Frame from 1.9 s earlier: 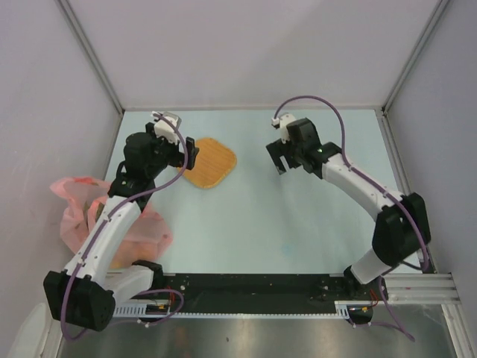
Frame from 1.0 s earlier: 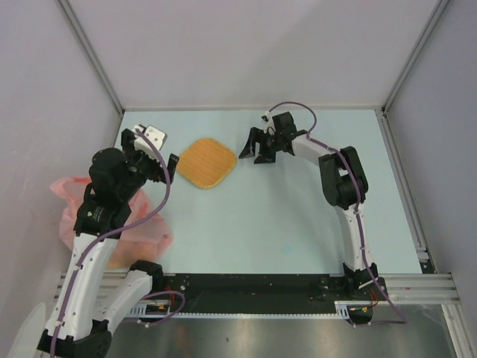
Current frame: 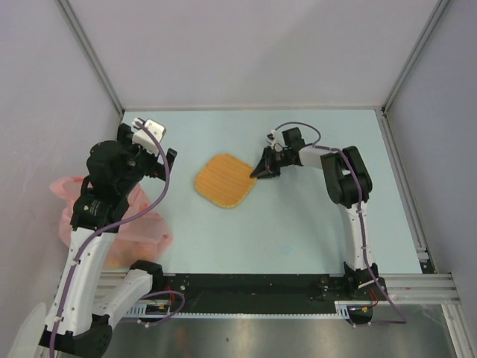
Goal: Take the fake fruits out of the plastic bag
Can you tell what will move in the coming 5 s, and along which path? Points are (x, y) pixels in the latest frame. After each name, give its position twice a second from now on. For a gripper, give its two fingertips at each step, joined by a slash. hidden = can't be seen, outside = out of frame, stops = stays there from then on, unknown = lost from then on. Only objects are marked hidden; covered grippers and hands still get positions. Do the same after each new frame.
woven orange tray: (226, 181) (252, 232) (255, 227) stops
pink plastic bag: (110, 223) (110, 223) (110, 223) (110, 223) (110, 223) (112, 223) (135, 212) (191, 166) (213, 137) (215, 132) (206, 143)
robot's left gripper: (144, 138)/(172, 153) (146, 133)/(175, 148) (147, 134)/(176, 150) (126, 125)/(158, 139) (55, 148)/(96, 155) (33, 172)/(67, 182) (126, 164)/(126, 164) (213, 91)/(213, 91) (225, 46)/(225, 46) (193, 103)/(193, 103) (166, 119)/(166, 119)
robot's right gripper: (252, 177)/(253, 177) (278, 219)/(279, 219) (280, 215)/(281, 215) (270, 201)/(281, 200) (259, 165)/(270, 163) (261, 156)/(272, 154) (257, 151)/(268, 151) (265, 115)/(276, 116) (258, 119)/(271, 114) (230, 156)/(243, 144) (196, 168)/(202, 154)

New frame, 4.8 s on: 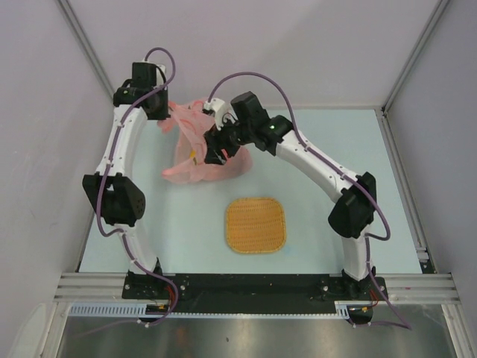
pink plastic bag: (206, 143) (205, 143) (205, 143) (213, 144) (230, 139) (259, 111) (263, 125) (257, 147) (256, 152) stops
green melon with stem: hidden hidden hidden (212, 144) (218, 145) hidden hidden (234, 149) (232, 154) stops
long yellow mango: (197, 154) hidden hidden hidden (240, 172) (277, 148) (272, 155) (257, 171) stops
pinkish-orange peach: hidden hidden hidden hidden hidden hidden hidden (277, 157) (279, 166) stops
bright orange tangerine: hidden hidden hidden hidden (249, 133) (269, 113) (270, 120) (268, 141) (274, 151) hidden hidden
dark red fruit: hidden hidden hidden hidden hidden (291, 96) (283, 118) (273, 138) (268, 141) hidden hidden
robot's left gripper: (165, 117)/(165, 117) (169, 128)/(169, 128) (170, 136)/(170, 136) (172, 137)/(172, 137) (198, 134)/(198, 134) (227, 78)/(227, 78) (229, 72)/(229, 72) (227, 138)/(227, 138) (223, 137)/(223, 137) (221, 140)/(221, 140) (220, 141)/(220, 141)
robot's right gripper: (205, 162)/(214, 150) (178, 194)/(180, 174) (177, 178)/(178, 154) (183, 163)/(183, 163) (262, 94)/(262, 94) (300, 62)/(300, 62) (313, 68)/(313, 68) (306, 143)/(321, 128) (270, 149)/(282, 134) (249, 172)/(261, 161) (260, 165)/(274, 156)

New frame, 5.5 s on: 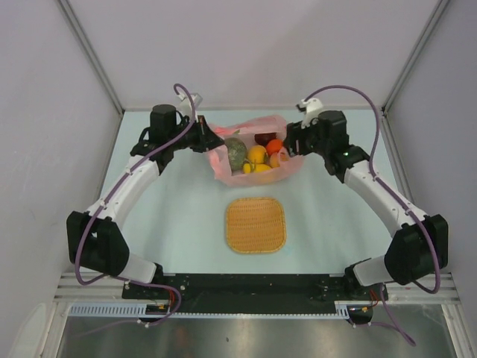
green melon with stem: (233, 154) (234, 154) (234, 154) (234, 156) (236, 159) (241, 163) (246, 181) (256, 216) (260, 211) (253, 212) (242, 212)
long yellow mango: (259, 170) (259, 170) (259, 172) (261, 173) (263, 174) (267, 176) (267, 176) (267, 176) hidden (268, 177) (268, 177)
robot's right gripper: (283, 143)/(298, 137) (248, 162)/(260, 153) (253, 165)/(265, 160) (249, 164)/(252, 163) (253, 155)/(253, 155) (243, 137)/(243, 137) (249, 158)/(249, 158) (255, 194)/(255, 194) (252, 195)/(252, 195) (234, 201)/(234, 201) (223, 196)/(223, 196)

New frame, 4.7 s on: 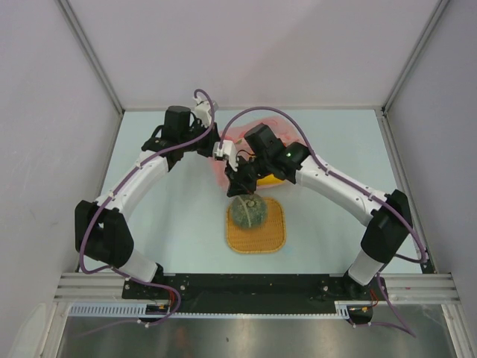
green melon with stem: (248, 211) (244, 214) (258, 222) (260, 222) (261, 222) (262, 222) (262, 222) (262, 224) (262, 230) stops
long yellow mango: (268, 177) (268, 177) (268, 177) (268, 177) (267, 176) (267, 175) (267, 179) (269, 192) (268, 205) stops
robot's right gripper: (228, 194)/(228, 194) (220, 202)/(220, 200) (219, 203)/(222, 189) (250, 161)/(257, 152) (264, 172)/(269, 164) (268, 181)/(274, 169) (270, 176)/(274, 163) (278, 199)/(279, 186) (275, 212)/(274, 199) (274, 214)/(274, 201) (276, 220)/(275, 199)

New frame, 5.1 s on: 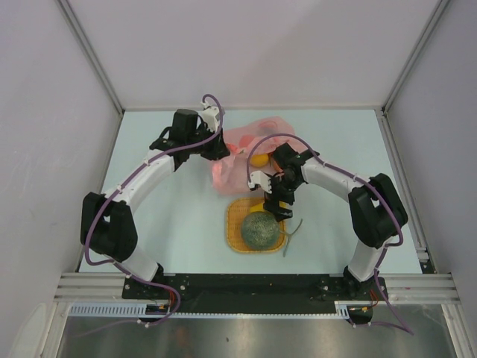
pinkish-orange peach: (282, 161) hidden hidden (282, 162) (282, 157) (283, 158) (292, 157) (294, 158) (293, 158) hidden hidden
bright orange tangerine: hidden (274, 153) hidden hidden (274, 149) (275, 150) (280, 145) hidden hidden hidden hidden
robot's left gripper: (228, 152)/(230, 153) (228, 152)/(230, 153) (231, 144)/(233, 145) (240, 138)/(241, 138) (243, 130)/(245, 131) (243, 130)/(244, 131) (243, 130)/(244, 131) (244, 132)/(244, 132) (243, 136)/(243, 136) stops
robot's right gripper: (276, 220)/(275, 199) (286, 204)/(286, 179) (262, 169)/(274, 151) (275, 152)/(285, 146) (271, 156)/(287, 146) (276, 153)/(292, 140) (291, 143)/(308, 128) (277, 156)/(286, 146) (280, 159)/(296, 144) (287, 161)/(299, 149) (283, 157)/(293, 145)

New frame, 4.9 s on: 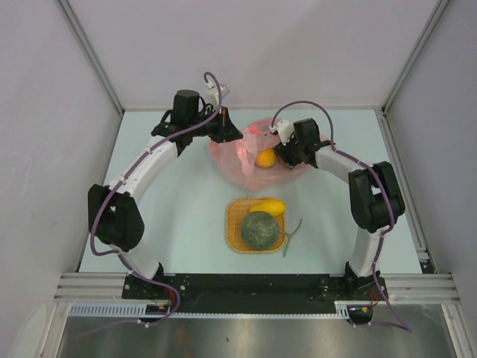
pinkish-orange peach: hidden (277, 153) (239, 169) (233, 190) (238, 200) (242, 209) (243, 206) stops
robot's left gripper: (243, 136)/(243, 136) (243, 135)/(243, 135) (245, 130)/(245, 130) (246, 125)/(246, 125) (244, 134)/(244, 134) (243, 133)/(243, 133) (243, 133)/(243, 133) (244, 134)/(244, 134) (245, 132)/(245, 132) (244, 131)/(244, 131) (238, 131)/(238, 131)
robot's right gripper: (285, 161)/(296, 150) (281, 153)/(291, 140) (236, 177)/(239, 160) (232, 202)/(233, 187) (237, 206)/(241, 193) (242, 213)/(246, 199) (244, 210)/(248, 196) (245, 208)/(252, 189) (245, 197)/(253, 180) (274, 152)/(281, 145) (271, 160)/(284, 151)

